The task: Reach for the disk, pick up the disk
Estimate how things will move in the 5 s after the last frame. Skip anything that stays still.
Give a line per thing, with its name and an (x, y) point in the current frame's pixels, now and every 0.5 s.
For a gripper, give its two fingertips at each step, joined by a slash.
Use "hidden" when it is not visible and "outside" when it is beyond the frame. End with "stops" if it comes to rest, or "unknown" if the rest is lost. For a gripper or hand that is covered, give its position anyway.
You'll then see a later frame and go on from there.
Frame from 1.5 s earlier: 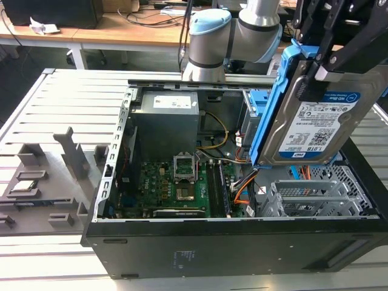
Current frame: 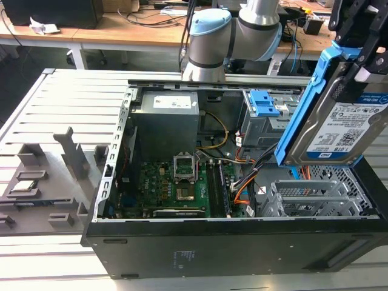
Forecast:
hard disk in blue caddy: (349, 110) (353, 110) (355, 112) (356, 114) (356, 117) (353, 120) (350, 124) (350, 127) (354, 129) (359, 131) (364, 133)
black robot gripper: (346, 99)/(342, 90) (350, 101)/(347, 91) (352, 103)/(348, 93) (353, 105)/(349, 95) (353, 108)/(350, 99) (350, 113)/(347, 103) (347, 117)/(343, 108) (347, 121)/(343, 111) (352, 123)/(348, 113) (357, 125)/(353, 115) (362, 127)/(358, 117)

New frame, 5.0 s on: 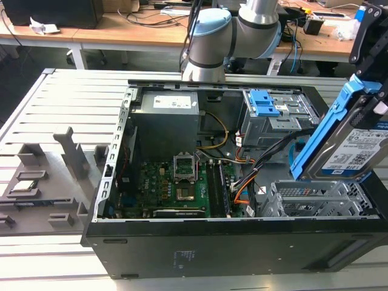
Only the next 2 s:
hard disk in blue caddy: (364, 133) (362, 138) (360, 141) (356, 145) (352, 148)
black robot gripper: (362, 127)/(358, 117) (360, 133)/(356, 123) (358, 137)/(354, 127) (353, 141)/(350, 131) (349, 144)/(346, 135)

